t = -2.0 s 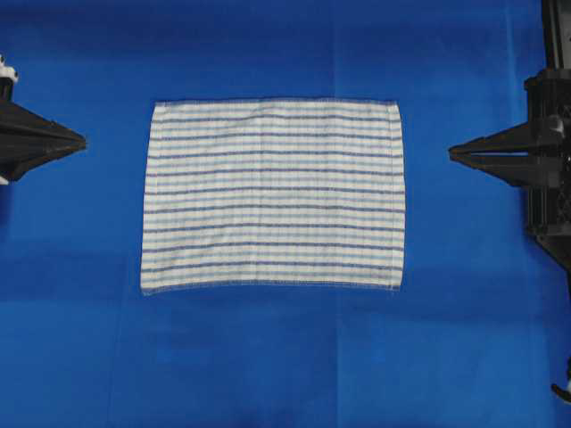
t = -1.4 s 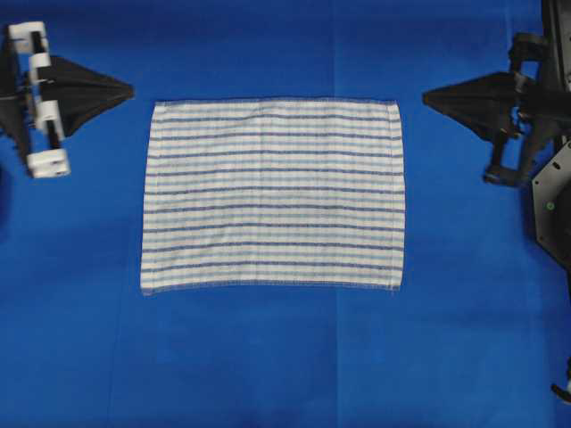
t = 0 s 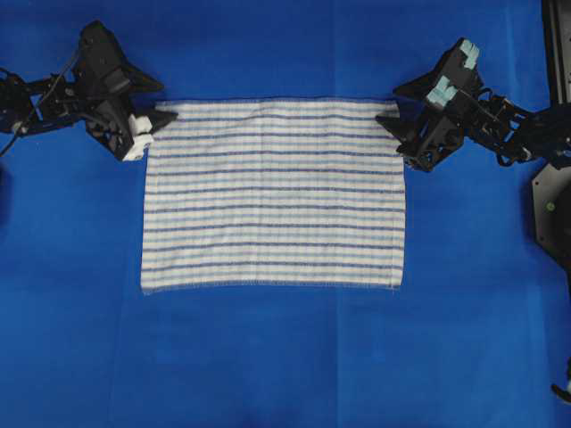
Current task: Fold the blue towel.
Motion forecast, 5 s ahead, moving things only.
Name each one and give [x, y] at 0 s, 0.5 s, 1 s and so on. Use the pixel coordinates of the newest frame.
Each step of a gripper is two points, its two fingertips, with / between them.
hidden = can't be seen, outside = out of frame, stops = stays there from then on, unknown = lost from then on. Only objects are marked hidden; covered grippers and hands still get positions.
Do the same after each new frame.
blue-striped white towel: [273, 193] [274, 190] [274, 188] [275, 187] [274, 213] [274, 233] stops
robot's left gripper: [157, 91]/[174, 122] [167, 108]/[169, 112] [168, 103]/[169, 107] [168, 105]/[169, 110] [169, 167]/[170, 172] [165, 236]/[164, 242] [166, 243]/[166, 248] [168, 222]/[163, 271] [157, 199]/[154, 249] [166, 164]/[167, 212] [171, 167]/[174, 208]
robot's right gripper: [380, 118]/[399, 95] [387, 112]/[389, 110] [389, 104]/[390, 102] [395, 106]/[396, 104] [388, 165]/[389, 163] [393, 217]/[394, 214] [384, 240]/[385, 238] [385, 262]/[390, 236] [383, 258]/[388, 205] [380, 206]/[397, 159] [376, 205]/[395, 163]

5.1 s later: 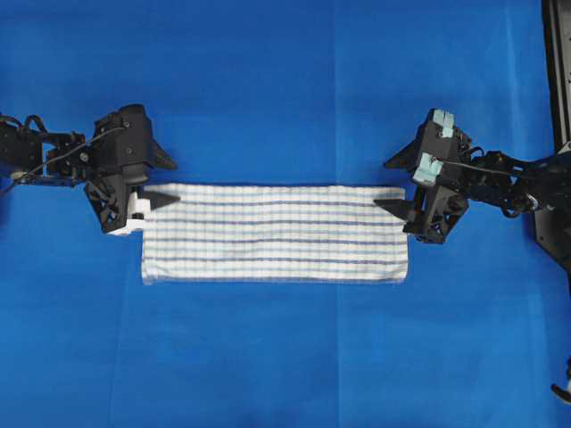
blue-striped white towel: [275, 235] [275, 228] [271, 213] [278, 185] [299, 157] [315, 141] [314, 144] [313, 147] [308, 149] [300, 151] [289, 154]
robot's left gripper: [170, 170]/[173, 202] [170, 187]/[170, 192] [160, 177]/[160, 182] [162, 178]/[162, 184] [253, 220]/[253, 226] [331, 240]/[332, 246] [350, 239]/[352, 245] [342, 236]/[344, 241] [331, 231]/[333, 235] [317, 231]/[319, 235] [295, 220]/[307, 247]
robot's right gripper: [378, 200]/[393, 168] [384, 194]/[385, 193] [387, 184]/[387, 183] [399, 169]/[399, 167] [376, 84]/[376, 82] [333, 30]/[334, 29] [317, 22]/[318, 21] [312, 30]/[313, 29] [300, 34]/[301, 33] [291, 33]/[291, 31] [268, 51]/[283, 26]

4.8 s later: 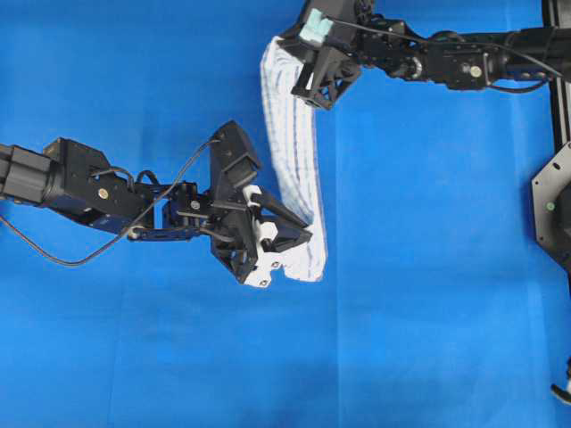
blue-striped white towel: [294, 155] [279, 152] [273, 151] [273, 151] [273, 151] [273, 152] [272, 155] [272, 162] stops
robot's left gripper: [306, 228]/[311, 239] [262, 216]/[280, 254] [209, 211]/[225, 249] [211, 191]/[223, 234] [202, 146]/[214, 193] [202, 141]/[215, 187] [202, 142]/[215, 187] [201, 136]/[215, 181] [186, 51]/[212, 88] [208, 20]/[238, 55] [227, 35]/[248, 59]
robot's right gripper: [280, 43]/[284, 36] [259, 58]/[285, 13] [261, 59]/[287, 14] [291, 62]/[318, 16] [327, 120]/[348, 71] [313, 209]/[323, 159] [276, 229]/[284, 176] [278, 221]/[287, 169] [294, 80]/[321, 39] [293, 54]/[322, 19] [288, 63]/[309, 38]

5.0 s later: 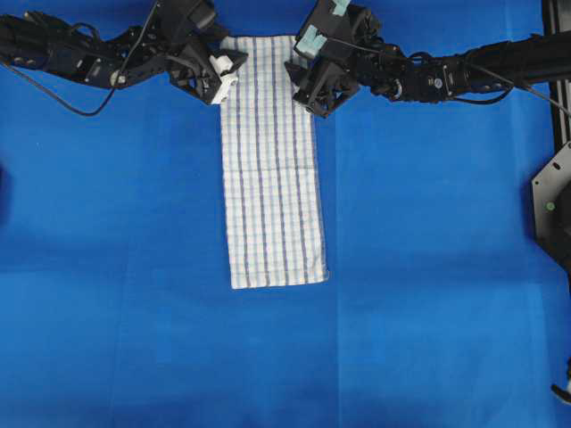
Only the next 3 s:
blue-striped white towel: [272, 162] [273, 160] [274, 159] [275, 180] [276, 201] [277, 215] [277, 217]
robot's left gripper: [228, 37]/[247, 58] [241, 45]/[243, 48] [246, 17]/[248, 20] [253, 38]/[255, 41] [262, 143]/[263, 147] [248, 240]/[248, 244] [246, 251]/[246, 255]
robot's right gripper: [289, 62]/[308, 39] [296, 59]/[298, 57] [303, 41]/[305, 39] [309, 58]/[311, 55] [313, 150]/[314, 146] [317, 213]/[317, 209] [313, 233]/[315, 225]

